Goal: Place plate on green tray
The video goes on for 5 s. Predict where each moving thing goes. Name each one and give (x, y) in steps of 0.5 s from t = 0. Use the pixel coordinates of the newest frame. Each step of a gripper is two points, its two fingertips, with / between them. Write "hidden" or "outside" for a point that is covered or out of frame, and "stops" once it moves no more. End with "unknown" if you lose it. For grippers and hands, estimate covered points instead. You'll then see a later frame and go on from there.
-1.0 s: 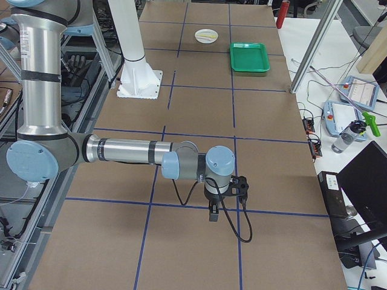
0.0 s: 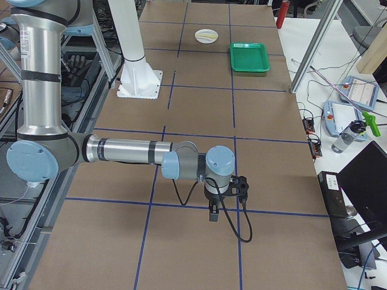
white plate with yellow utensil: (206, 36) (206, 36) (206, 36) (206, 36) (206, 36) (206, 36) (208, 37) (213, 36) (218, 35) (231, 44) (244, 52)
right gripper: outside outside (213, 19)/(215, 16) (212, 26)/(213, 23) (211, 30)/(211, 28) (209, 32)/(210, 30) (210, 32)/(210, 31) (214, 31)/(214, 30) (219, 31)/(219, 29) (231, 37)/(231, 36) (244, 44)/(244, 43)

